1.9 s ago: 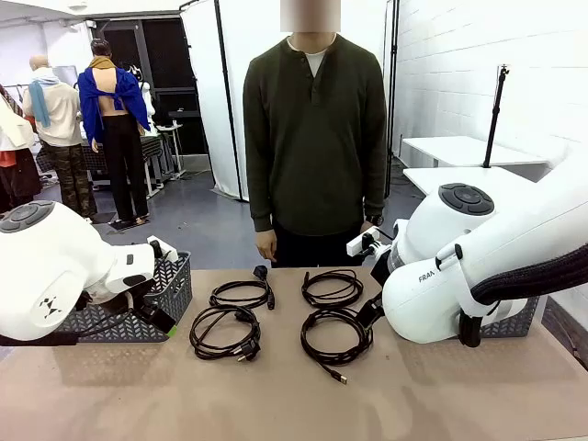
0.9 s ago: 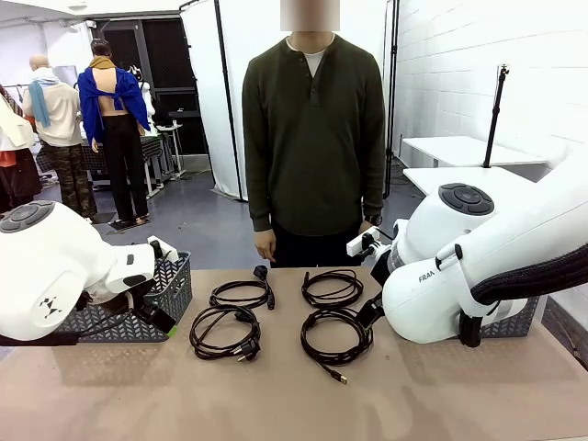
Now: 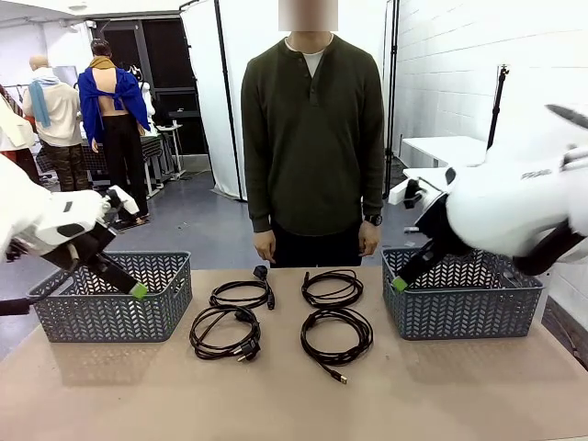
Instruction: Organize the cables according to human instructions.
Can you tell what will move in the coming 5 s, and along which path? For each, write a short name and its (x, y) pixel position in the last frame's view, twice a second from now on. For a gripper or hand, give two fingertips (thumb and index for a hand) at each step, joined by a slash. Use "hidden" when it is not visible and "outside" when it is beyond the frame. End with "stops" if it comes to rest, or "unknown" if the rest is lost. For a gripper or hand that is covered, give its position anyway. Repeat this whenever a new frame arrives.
hand on the left: (273, 254)/(274, 261) (273, 254)/(274, 261) (275, 252)/(275, 261) (282, 250)/(282, 259) (289, 245)/(288, 253) (288, 245)/(287, 254) (283, 250)/(283, 259) (275, 253)/(276, 262) (269, 253)/(269, 261) (271, 251)/(270, 260) (273, 251)/(274, 260)
hand on the right: (361, 247)/(360, 255) (361, 247)/(360, 255) (381, 243)/(392, 248) (408, 237)/(426, 242) (421, 238)/(445, 241) (421, 241)/(446, 243) (420, 241)/(443, 244) stops
robot's left gripper: (145, 295)/(123, 276) (130, 282)/(111, 264) stops
robot's right gripper: (421, 267)/(395, 287) (436, 252)/(412, 272) (436, 252)/(411, 273) (436, 252)/(411, 273) (436, 252)/(411, 273) (436, 252)/(411, 273) (436, 252)/(411, 273) (436, 252)/(411, 273) (436, 252)/(411, 273) (413, 252)/(384, 270) (374, 255)/(337, 267)

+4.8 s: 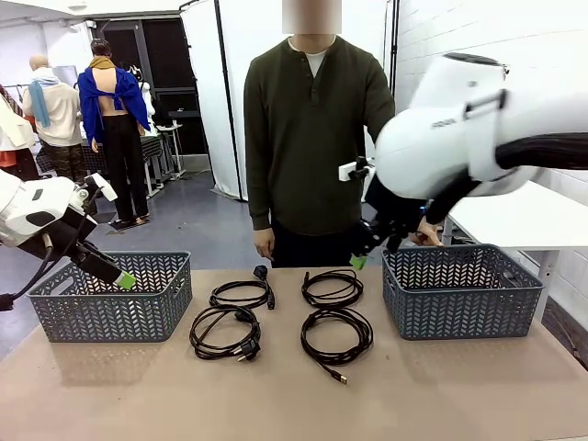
robot's right gripper: (388, 252)/(354, 266) (359, 267)/(321, 277) (352, 282)/(313, 291) (351, 278)/(313, 287) (350, 296)/(309, 301) (335, 312)/(294, 312) (332, 322)/(292, 322) (332, 327)/(293, 328) (332, 328)/(294, 329) (332, 331)/(293, 334) (334, 335)/(296, 338)

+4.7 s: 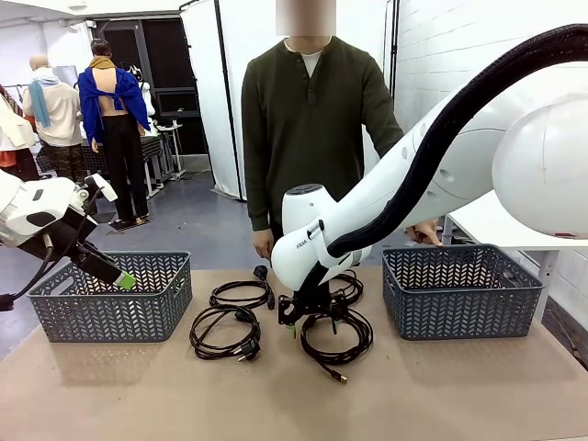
coiled black USB cable: (337, 339) (337, 339) (341, 338) (342, 337) (341, 313) (347, 282) (350, 265) (349, 263) (377, 250) (410, 239) (430, 245)
hand on the right: (417, 241)/(442, 245) (417, 241)/(442, 245) (417, 241)/(442, 245) (417, 241)/(442, 245) (417, 241)/(442, 245) (409, 232)/(430, 238) (370, 239)/(375, 246) (363, 243)/(363, 251) stops
robot's right gripper: (333, 332)/(295, 335) (333, 336)/(297, 339) (320, 340)/(305, 342) (311, 339)/(306, 339) (311, 317)/(306, 318) (326, 294)/(322, 297) (342, 277)/(340, 281) (340, 279)/(338, 282) (367, 268)/(366, 272) (410, 250)/(410, 253) (442, 258)/(443, 261)

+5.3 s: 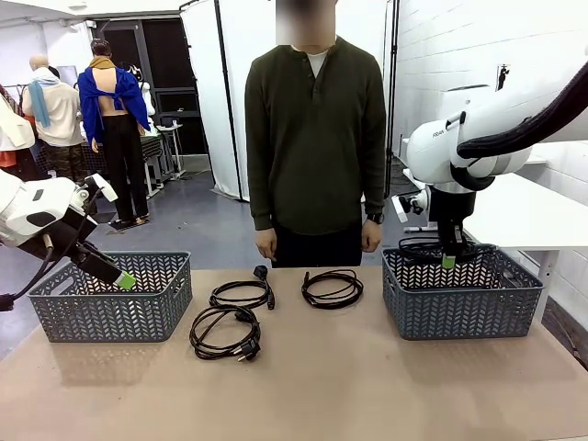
coiled black USB cable: (439, 251) (439, 251) (439, 255) (443, 265) (447, 303) (448, 308) stops
hand on the left: (274, 252)/(275, 261) (274, 252)/(275, 261) (274, 252)/(275, 261) (274, 252)/(275, 261) (283, 180)/(287, 185) (318, 110)/(322, 115) (307, 208)/(306, 219) (269, 250)/(268, 259) (273, 251)/(274, 261) stops
robot's right gripper: (446, 264)/(447, 266) (445, 264)/(446, 267) (446, 268)/(447, 271) (449, 276)/(450, 279) (446, 267)/(451, 277) (446, 253)/(455, 273) (446, 254)/(456, 274) (445, 255)/(451, 275) (426, 253)/(424, 272) (403, 272)/(394, 292) (395, 279)/(386, 303)

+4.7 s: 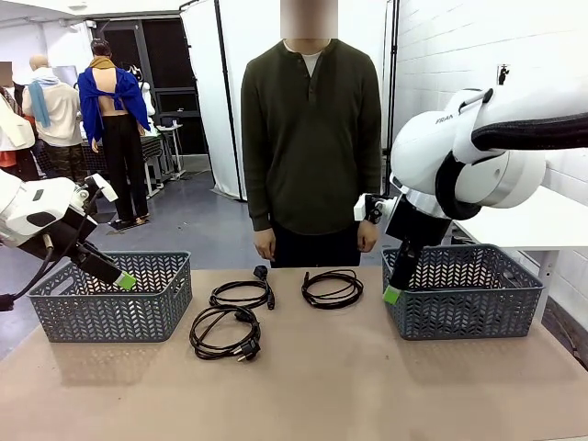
hand on the left: (273, 252)/(274, 261) (272, 252)/(273, 261) (275, 251)/(275, 260) (279, 250)/(278, 259) (288, 246)/(287, 255) (292, 242)/(291, 251) (289, 242)/(287, 250) (284, 246)/(282, 254) (275, 250)/(274, 258) (268, 252)/(268, 260) (268, 253)/(267, 260)
hand on the right: (359, 245)/(359, 252) (358, 246)/(358, 253) (368, 247)/(370, 253) (381, 247)/(387, 253) (407, 242)/(423, 247) (424, 240)/(446, 245) stops
robot's right gripper: (398, 277)/(389, 300) (396, 279)/(388, 302) (397, 278)/(388, 302) (396, 279)/(388, 302) (396, 279)/(388, 302) (396, 279)/(388, 302) (396, 279)/(388, 302) (396, 278)/(387, 301) (372, 261)/(352, 275) (352, 260)/(326, 272) (345, 262)/(319, 273)

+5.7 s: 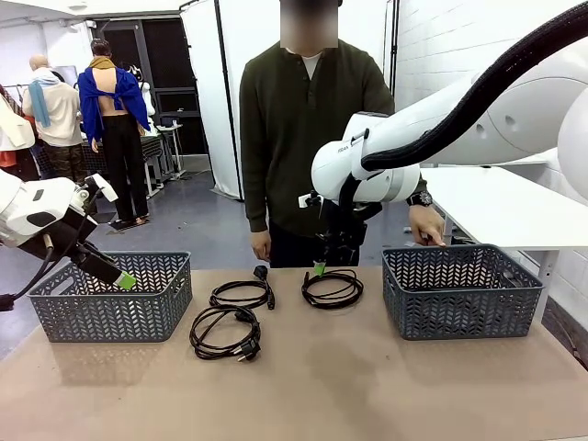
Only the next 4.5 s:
robot's right gripper: (345, 262)/(319, 273) (336, 266)/(307, 272) (331, 275)/(300, 280) (329, 283)/(299, 286) (329, 283)/(298, 287) (328, 281)/(297, 285) (329, 285)/(298, 288) (330, 288)/(299, 290) stops

